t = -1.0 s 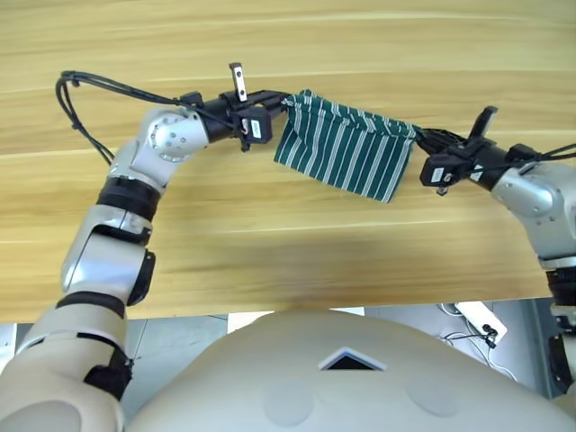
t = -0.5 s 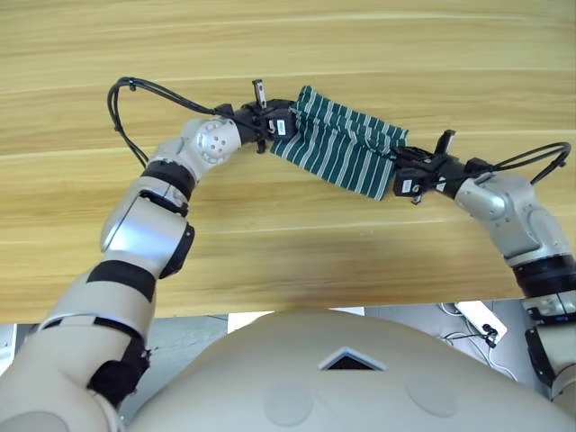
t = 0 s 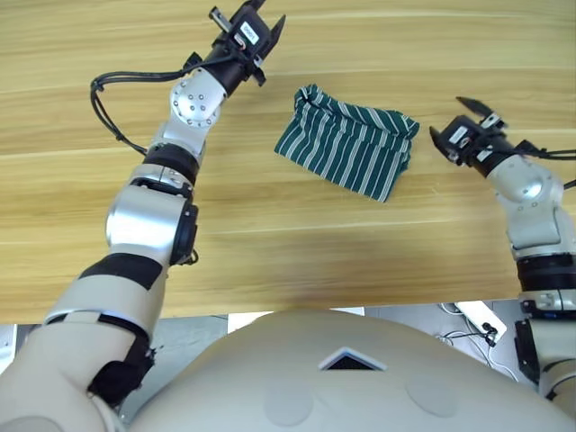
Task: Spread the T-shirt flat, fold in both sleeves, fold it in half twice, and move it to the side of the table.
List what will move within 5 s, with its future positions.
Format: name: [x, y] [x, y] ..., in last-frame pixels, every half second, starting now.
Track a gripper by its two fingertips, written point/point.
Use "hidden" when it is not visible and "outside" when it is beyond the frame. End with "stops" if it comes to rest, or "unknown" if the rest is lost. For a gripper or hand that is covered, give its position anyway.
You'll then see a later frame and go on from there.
green striped T-shirt: [347, 142] [347, 142] [347, 142] [347, 141] [348, 138] [350, 134] [351, 130] [354, 123] [510, 161] [553, 174] [553, 175]
left gripper: [266, 0]/[285, 14] [277, 62]/[284, 80] [291, 95]/[291, 114] [294, 123]/[293, 130] [299, 117]/[297, 122] [299, 116]/[297, 122] [296, 112]/[294, 118] outside [130, 0]/[164, 0] [137, 12]/[164, 17] [179, 71]/[195, 68]
right gripper: [430, 126]/[456, 97] [378, 97]/[415, 46] [343, 85]/[386, 22] [331, 94]/[370, 32] [313, 107]/[346, 47] [347, 98]/[385, 47] [405, 72]/[460, 32] [336, 105]/[371, 53] [489, 132]/[531, 105] outside [391, 41]/[425, 56]

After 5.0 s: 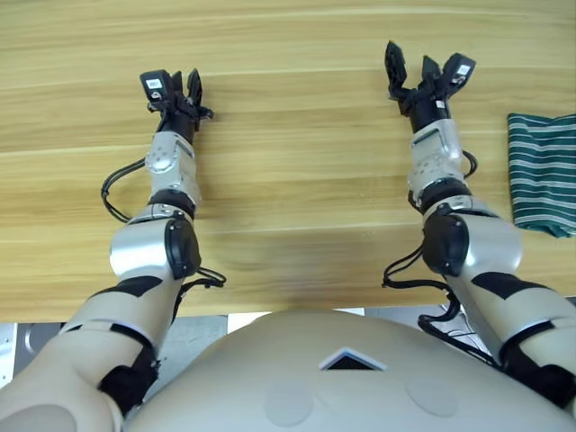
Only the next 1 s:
left gripper: [179, 71]/[195, 68] [184, 67]/[203, 66] [175, 64]/[220, 64]
right gripper: [391, 41]/[425, 56] [406, 55]/[463, 57] [401, 56]/[462, 56]

